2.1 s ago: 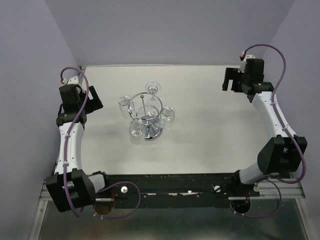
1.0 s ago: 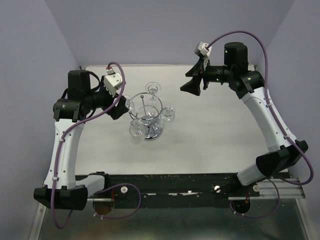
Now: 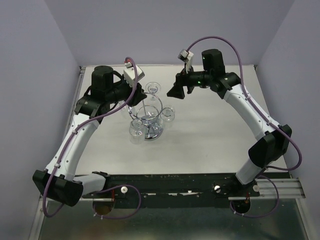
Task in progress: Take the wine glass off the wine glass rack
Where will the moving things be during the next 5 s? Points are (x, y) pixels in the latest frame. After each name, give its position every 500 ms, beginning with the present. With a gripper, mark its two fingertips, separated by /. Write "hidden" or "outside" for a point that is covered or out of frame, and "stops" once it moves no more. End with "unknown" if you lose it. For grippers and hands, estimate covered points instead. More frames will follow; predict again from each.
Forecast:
chrome wine glass rack: (147, 116) (147, 116) (147, 116) (148, 115) (153, 113) (164, 109) (173, 106) (175, 104) stops
clear short-stemmed wine glass: (137, 131) (137, 131) (137, 131) (141, 131) (148, 129) (158, 124) (166, 119) (166, 117) stops
clear short-stemmed wine glass: (167, 116) (167, 116) (167, 116) (169, 116) (175, 114) (186, 112) (194, 110) stops
clear short-stemmed wine glass: (127, 106) (127, 106) (127, 106) (128, 107) (133, 105) (144, 101) (154, 96) (157, 93) stops
clear long-stemmed wine glass: (153, 97) (153, 97) (153, 97) (153, 96) (159, 94) (170, 90) (181, 87) (183, 86) stops
robot's left gripper: (143, 91)/(147, 96) (146, 95)/(147, 96) (147, 96)/(147, 96) (148, 94)/(148, 94) (155, 91)/(155, 91) (166, 88)/(166, 88) (177, 81)/(177, 81) (172, 72)/(179, 79) (158, 61)/(172, 74) (139, 86)/(151, 103) (145, 109)/(154, 124)
robot's right gripper: (167, 95)/(173, 86) (157, 96)/(163, 89) (155, 99)/(160, 93) (156, 100)/(157, 99) (162, 96)/(162, 96) (175, 94)/(175, 94) (186, 89)/(186, 89) (184, 90)/(189, 86) (188, 86)/(197, 81) (203, 101)/(216, 100) (206, 111)/(219, 111)

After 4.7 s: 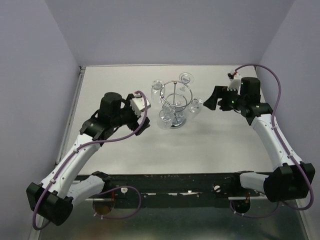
clear short-stemmed wine glass: (166, 116) (164, 115) (164, 115) (164, 115) (165, 115) (165, 114) (165, 114) (162, 114) (153, 113) (142, 104) (136, 104)
robot's left gripper: (141, 109)/(150, 125) (148, 109)/(156, 124) (155, 111)/(162, 126) (160, 112)/(168, 126) (164, 111)/(172, 125) (165, 112)/(171, 123) (165, 110)/(171, 122) (163, 110)/(169, 122) (156, 111)/(163, 123) (141, 100)/(151, 108) (136, 116)/(142, 112)
robot's right gripper: (205, 104)/(218, 103) (206, 112)/(219, 112) (210, 116)/(224, 113) (212, 116)/(226, 113) (211, 115)/(225, 111) (211, 115)/(225, 112) (210, 115)/(224, 112) (210, 114)/(223, 111) (209, 115)/(223, 111) (217, 112)/(232, 104) (204, 126)/(210, 108)

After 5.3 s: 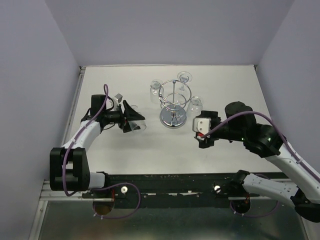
clear short-stemmed wine glass: (136, 119) (134, 137) (128, 138) (122, 137) (117, 139) (115, 135) (114, 135) (115, 128) (122, 105) (156, 64) (215, 42)
robot's left gripper: (141, 126)/(145, 118) (143, 144)/(145, 132) (137, 143)/(137, 133) (131, 140)/(129, 129) (128, 142)/(125, 129) (127, 138)/(124, 125) (126, 138)/(123, 124) (122, 139)/(118, 122) (108, 124)/(105, 109) (104, 114)/(108, 101) (115, 108)/(126, 103)
robot's right gripper: (194, 136)/(195, 117) (174, 143)/(176, 128) (153, 149)/(156, 134) (139, 145)/(144, 132) (125, 135)/(132, 125) (122, 133)/(127, 126) (121, 128)/(121, 128) (122, 124)/(122, 124) (127, 99)/(127, 99) (165, 51)/(165, 51) (225, 38)/(225, 38)

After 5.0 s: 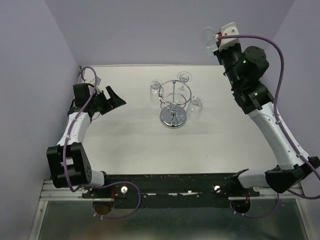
clear short-stemmed wine glass: (210, 41) (239, 64) (234, 87) (235, 92) (235, 95) (235, 98) stops
robot's left gripper: (115, 107)/(125, 102) (116, 114)/(129, 111) (118, 116)/(130, 114) (117, 114)/(130, 113) (118, 115)/(131, 114) (119, 116)/(131, 116) (119, 117)/(132, 117) (119, 118)/(132, 117) (119, 118)/(132, 117) (118, 108)/(131, 108) (111, 97)/(125, 100)
robot's right gripper: (222, 38)/(222, 38) (247, 66)/(247, 66) (240, 85)/(240, 85) (241, 91)/(241, 91) (242, 91)/(242, 91) (242, 94)/(242, 94) (241, 95)/(242, 95) (241, 95)/(244, 95) (242, 84)/(254, 81) (220, 98)/(230, 88) (208, 123)/(215, 111)

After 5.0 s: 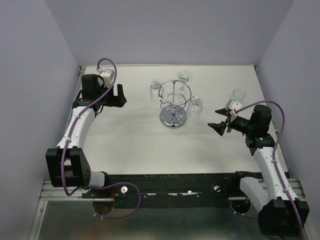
clear short-stemmed wine glass: (194, 108) (194, 108) (193, 108) (193, 107) (194, 106) (194, 106) (196, 106) (199, 109) (201, 117) (198, 135) (197, 143)
robot's left gripper: (112, 98)/(126, 100) (107, 90)/(123, 97) (106, 88)/(121, 96) (106, 89)/(121, 96) (106, 91)/(121, 98) (107, 92)/(122, 99) (109, 94)/(124, 100) (109, 88)/(125, 96) (135, 95)/(143, 112) (170, 124)/(168, 137) (181, 129)/(179, 138)
robot's right gripper: (208, 123)/(215, 111) (202, 119)/(209, 107) (194, 118)/(200, 107) (189, 113)/(195, 103) (188, 112)/(194, 103) (189, 112)/(196, 103) (191, 111)/(199, 102) (195, 115)/(203, 107) (196, 123)/(202, 116) (195, 141)/(197, 135) (196, 147)/(197, 142)

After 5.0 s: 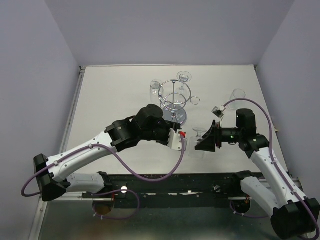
clear short-stemmed wine glass: (198, 143) (195, 146) (194, 143) (194, 142) (194, 140) (188, 138) (176, 149) (172, 148) (169, 146) (169, 143) (176, 143)
robot's left gripper: (180, 129)/(178, 138) (191, 126)/(188, 137) (193, 126)/(191, 134) (195, 127)/(194, 131) (195, 132)/(195, 132) (187, 131)/(187, 131) (163, 149)/(163, 149) (164, 146)/(164, 146) (160, 148)/(160, 148) (160, 146)/(160, 146) (150, 138)/(158, 140)
robot's right gripper: (195, 147)/(197, 142) (195, 149)/(196, 145) (194, 146)/(195, 144) (193, 145)/(194, 143) (193, 141)/(197, 137) (204, 132)/(212, 121) (209, 130)/(215, 119) (196, 145)/(198, 135) (180, 142)/(181, 136) (174, 136)/(174, 136) (181, 137)/(181, 137)

